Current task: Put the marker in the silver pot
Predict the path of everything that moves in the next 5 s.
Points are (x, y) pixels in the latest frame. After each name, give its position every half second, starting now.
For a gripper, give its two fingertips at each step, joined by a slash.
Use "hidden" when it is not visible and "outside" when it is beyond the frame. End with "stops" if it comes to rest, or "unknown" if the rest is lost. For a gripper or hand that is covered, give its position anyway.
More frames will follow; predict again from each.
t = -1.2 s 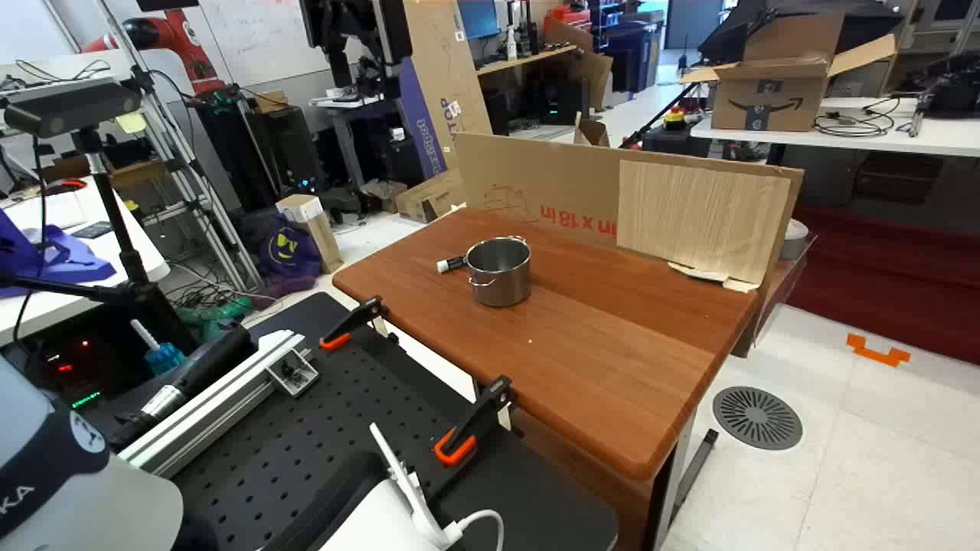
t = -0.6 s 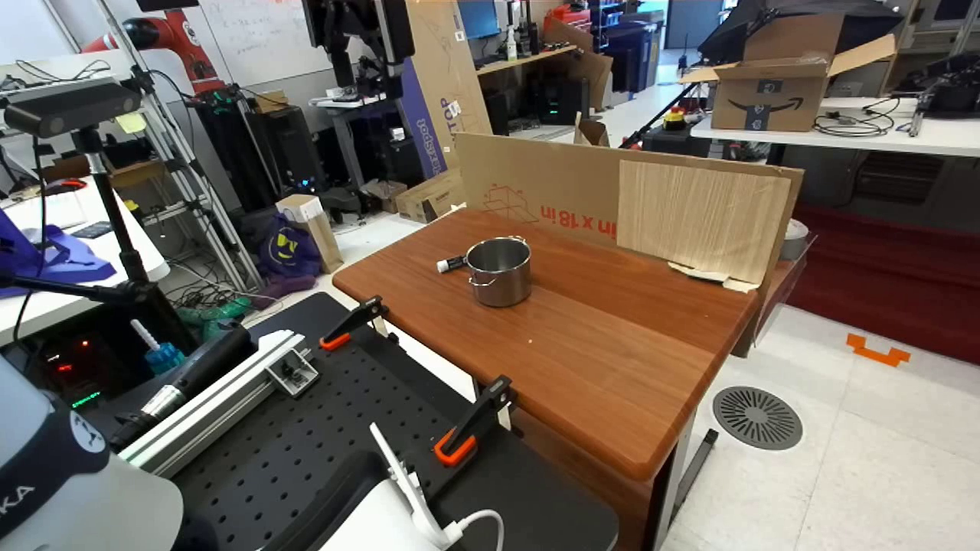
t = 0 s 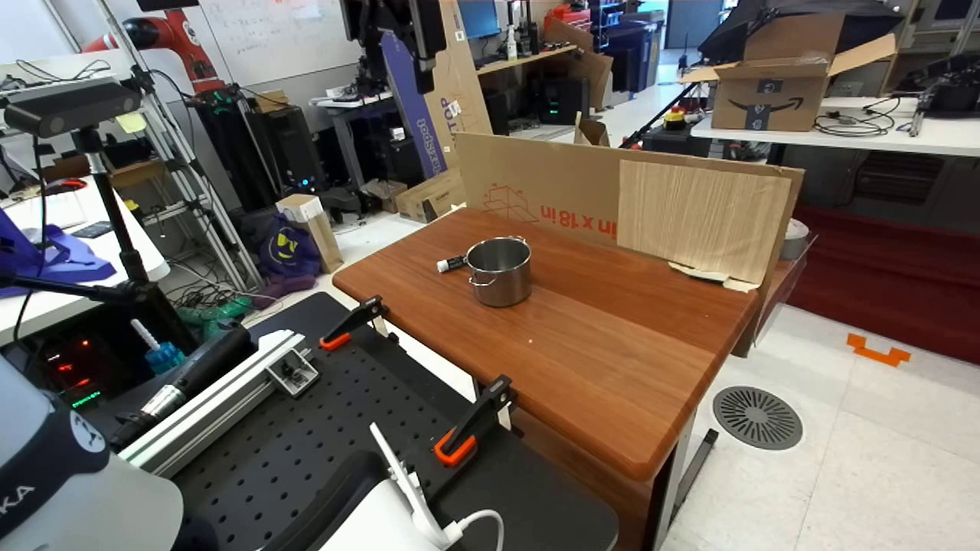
black and white marker: (465, 257) (465, 257) (465, 257) (465, 257) (465, 257) (465, 257) (465, 253) (464, 248) (471, 219) (480, 197) (493, 190)
gripper: (425, 92)/(382, 80) (458, 120)/(422, 106) (475, 172)/(447, 155) (477, 209)/(453, 192) (479, 235)/(456, 218) (482, 250)/(461, 234) (481, 258)/(467, 247) (477, 252)/(473, 248) (485, 222)/(480, 219) (489, 194)/(484, 191) (508, 187)/(502, 185)

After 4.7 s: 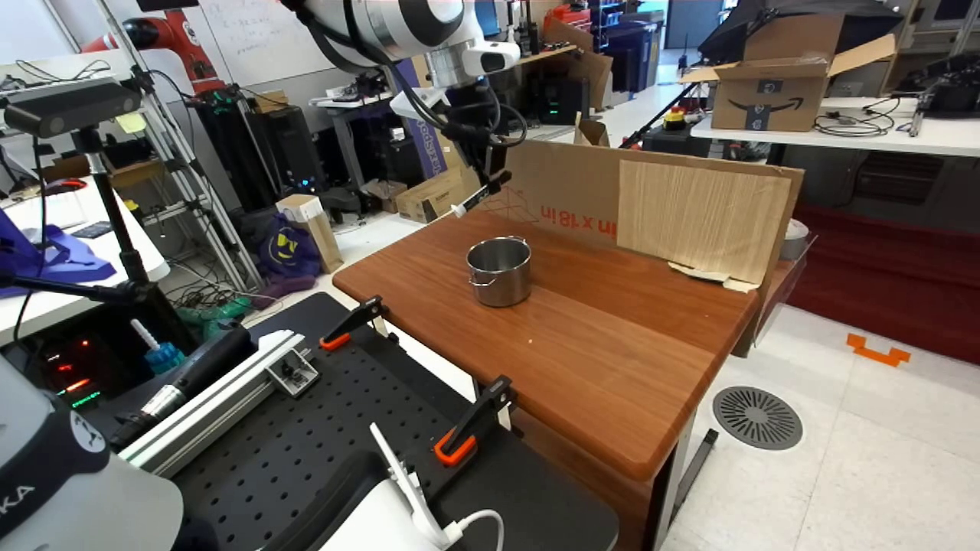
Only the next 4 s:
black and white marker: (484, 193) (498, 189) (504, 197) (510, 208) (513, 222) (512, 238) (512, 254) stops
gripper: (495, 191)/(489, 189) (512, 185)/(506, 182) (516, 192)/(511, 190) (524, 201)/(519, 199) (527, 217)/(522, 214) (527, 232)/(522, 229) (531, 236)/(514, 225) (532, 224)/(509, 210) (522, 199)/(498, 185)

